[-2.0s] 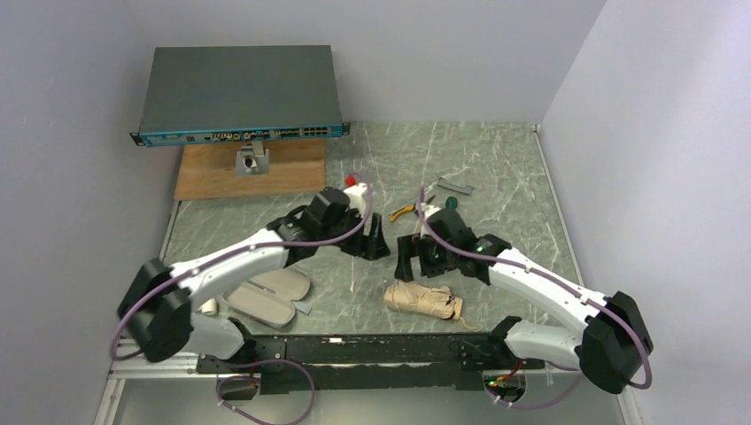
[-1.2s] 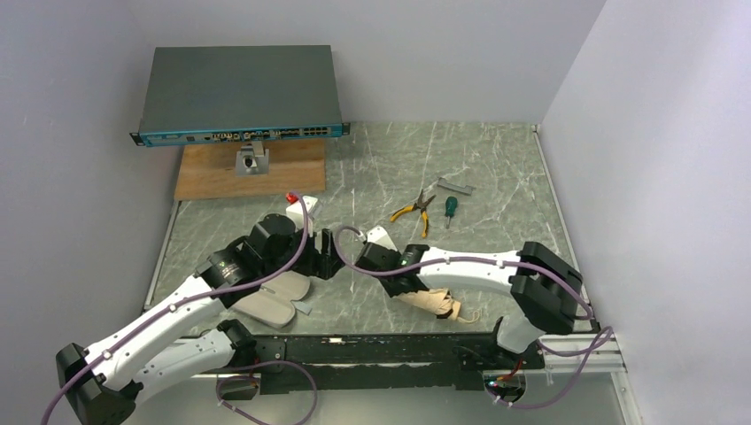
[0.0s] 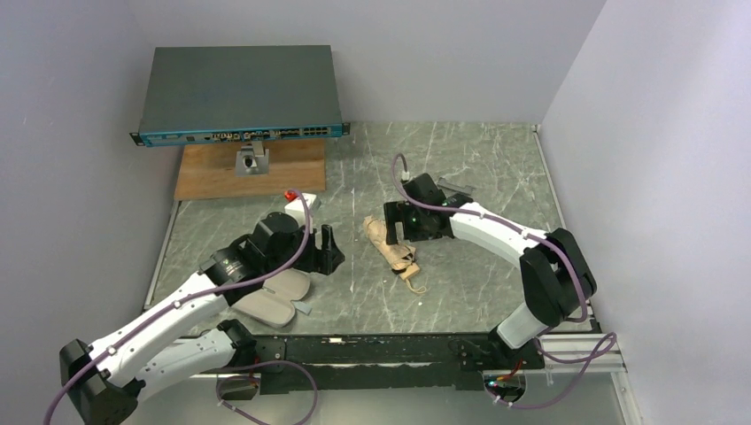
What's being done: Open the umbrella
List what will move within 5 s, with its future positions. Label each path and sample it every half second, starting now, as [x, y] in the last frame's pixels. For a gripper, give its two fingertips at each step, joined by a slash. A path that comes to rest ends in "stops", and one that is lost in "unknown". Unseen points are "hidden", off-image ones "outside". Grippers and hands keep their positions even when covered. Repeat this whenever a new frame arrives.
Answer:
beige folding umbrella: [391, 247] [388, 247] [377, 252] [373, 254] [375, 254] [377, 254] [381, 252] [376, 253] [363, 242] [353, 237] [349, 237]
robot's left gripper: [319, 250]/[344, 256] [323, 252]/[348, 258] [327, 248]/[352, 253] [327, 253]/[355, 253] [349, 257]/[374, 255] [358, 261]/[377, 258] [377, 260]/[390, 258] [372, 261]/[384, 260] [359, 246]/[372, 247] [344, 244]/[357, 247] [345, 245]/[357, 247]
robot's right gripper: [389, 241]/[418, 237] [384, 253]/[401, 249] [364, 261]/[386, 260] [384, 242]/[412, 239] [399, 248]/[428, 247] [400, 250]/[430, 248] [402, 249]/[431, 246] [402, 248]/[432, 246] [403, 238]/[432, 239] [399, 235]/[427, 240] [381, 227]/[402, 231]

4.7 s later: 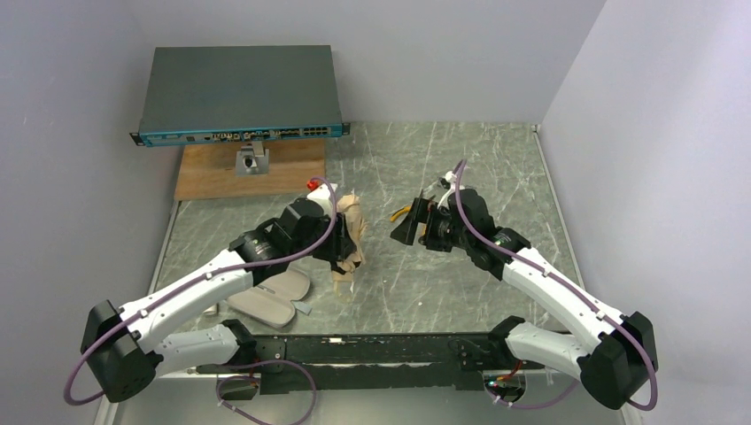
beige folding umbrella: [349, 237] [350, 236] [354, 235] [354, 235] [354, 235] [354, 233] [355, 232] [358, 230] [364, 226] [378, 229] [388, 252]
robot's left gripper: [343, 244]/[356, 246] [345, 245]/[358, 247] [350, 244]/[363, 247] [350, 243]/[363, 246] [349, 243]/[362, 245] [351, 242]/[363, 244] [351, 241]/[363, 243] [352, 240]/[364, 242] [359, 235]/[371, 238] [369, 240]/[379, 245] [383, 267]/[390, 274]
robot's right gripper: [393, 233]/[418, 238] [377, 225]/[395, 227] [369, 225]/[383, 226] [365, 234]/[371, 234] [368, 234]/[368, 234] [365, 231]/[369, 231] [366, 227]/[369, 228] [370, 226]/[370, 226] [392, 222]/[392, 222] [396, 217]/[396, 217] [416, 160]/[416, 160]

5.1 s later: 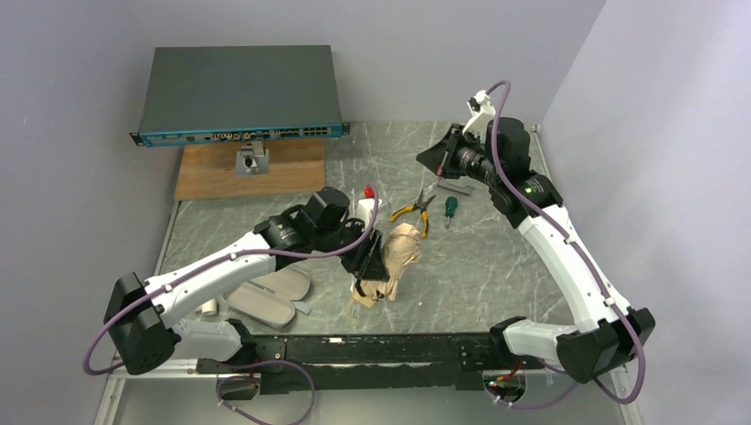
beige folding umbrella: [391, 262] [397, 286] [399, 288] [399, 288] [403, 277] [410, 253] [411, 245] [412, 231] [418, 221] [424, 215] [427, 213]
robot's left gripper: [383, 271]/[389, 278] [374, 263]/[395, 279] [355, 283]/[379, 294] [372, 296]/[394, 308] [390, 293]/[390, 293] [391, 269]/[391, 269] [398, 270]/[398, 270] [390, 245]/[412, 261] [384, 247]/[415, 266] [409, 251]/[437, 269] [425, 255]/[430, 258]
robot's right gripper: [419, 155]/[419, 155] [413, 202]/[436, 206] [417, 223]/[439, 227] [417, 248]/[439, 255] [415, 253]/[435, 260] [411, 239]/[432, 246] [412, 232]/[418, 234] [424, 211]/[424, 211] [442, 200]/[442, 200] [446, 199]/[446, 199] [448, 196]/[448, 196]

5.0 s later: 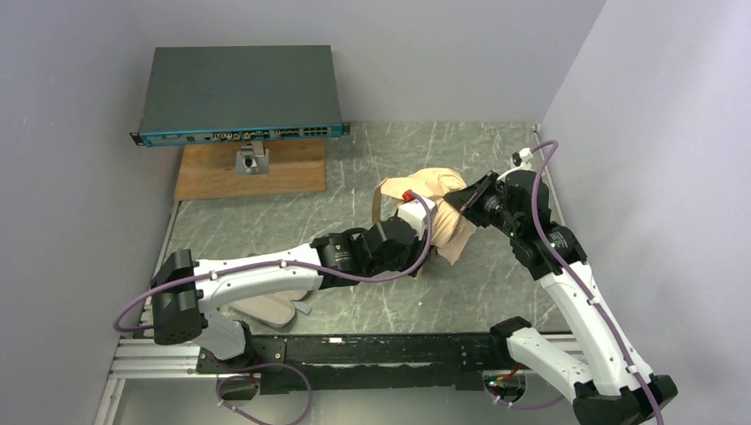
beige folding umbrella: [427, 212] [429, 215] [439, 207] [454, 189] [446, 183] [439, 181] [436, 181] [435, 182] [434, 182] [425, 182] [414, 153]
robot's left gripper: [425, 255]/[428, 257] [419, 258]/[426, 263] [407, 272]/[412, 277] [368, 278]/[386, 299] [389, 259]/[411, 280] [406, 250]/[418, 263] [418, 273]/[423, 283] [427, 289]/[428, 293] [427, 288]/[427, 288] [418, 265]/[418, 265] [422, 230]/[422, 230]
robot's right gripper: [448, 196]/[448, 196] [450, 193]/[450, 193] [465, 174]/[465, 174] [482, 156]/[482, 156] [472, 164]/[472, 164] [468, 162]/[468, 162] [464, 162]/[464, 162] [464, 162]/[464, 162] [467, 162]/[468, 162] [475, 164]/[500, 181] [462, 190]/[471, 196]

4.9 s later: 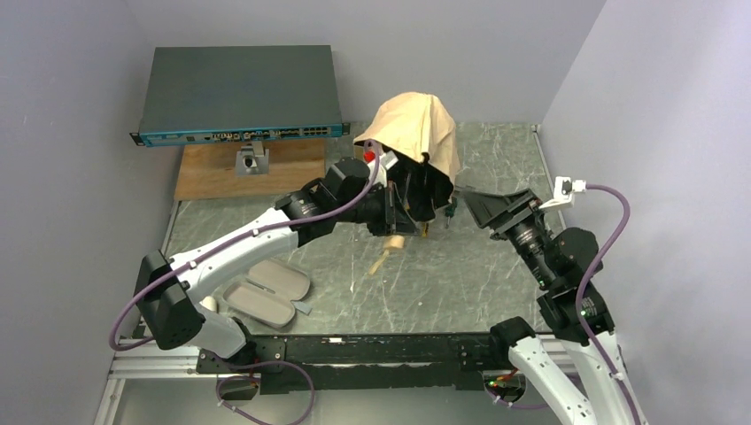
beige folding umbrella: [412, 155] [433, 138] [455, 120] [466, 119] [471, 117] [471, 122] [452, 126] [456, 150] [463, 158] [469, 160] [475, 159]
robot's left gripper: [420, 233]/[421, 233] [437, 226]/[437, 226] [448, 225]/[448, 225] [455, 237]/[455, 237] [456, 239]/[456, 239] [459, 245]/[459, 245] [458, 242]/[459, 248] [435, 243]/[449, 252] [445, 241]/[456, 246] [453, 251]/[457, 253] [455, 256]/[460, 258]
robot's right gripper: [464, 188]/[473, 194] [447, 181]/[451, 185] [453, 166]/[454, 167] [453, 161]/[452, 159] [456, 166]/[455, 161] [445, 162]/[444, 157] [435, 158]/[435, 158] [439, 183]/[440, 183] [446, 185]/[446, 185] [449, 189]/[449, 189] [457, 189]/[457, 189]

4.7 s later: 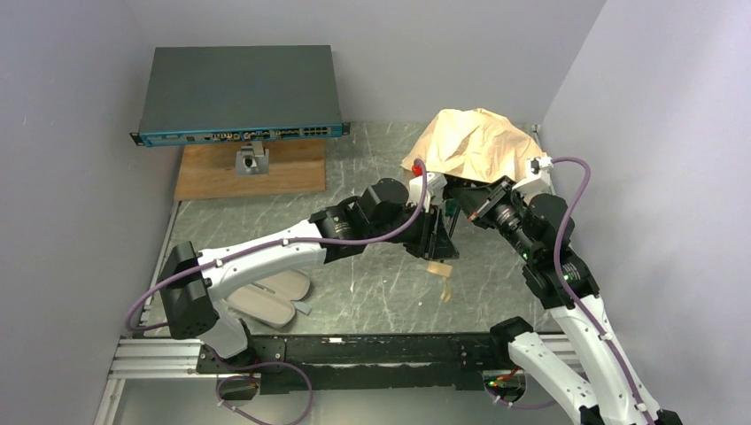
beige folding umbrella: [474, 158] [476, 160] [477, 159] [475, 146] [476, 143] [481, 139] [487, 135] [495, 106] [497, 89] [494, 101] [497, 136]
robot's left gripper: [452, 252]/[459, 256] [460, 258]/[461, 258] [461, 258]/[461, 258] [469, 240]/[469, 240] [470, 239]/[470, 239] [472, 242]/[472, 242] [475, 245]/[476, 245] [477, 261]/[477, 261] [475, 245]/[475, 245] [463, 266]/[463, 266] [442, 265]/[458, 277]
robot's right gripper: [456, 188]/[456, 188] [456, 189]/[456, 189] [454, 187]/[472, 194] [462, 184]/[470, 186] [458, 169]/[461, 170] [461, 166]/[462, 167] [470, 158]/[471, 159] [492, 134]/[493, 135] [491, 104]/[493, 105] [490, 133]/[491, 133] [490, 162]/[491, 164]

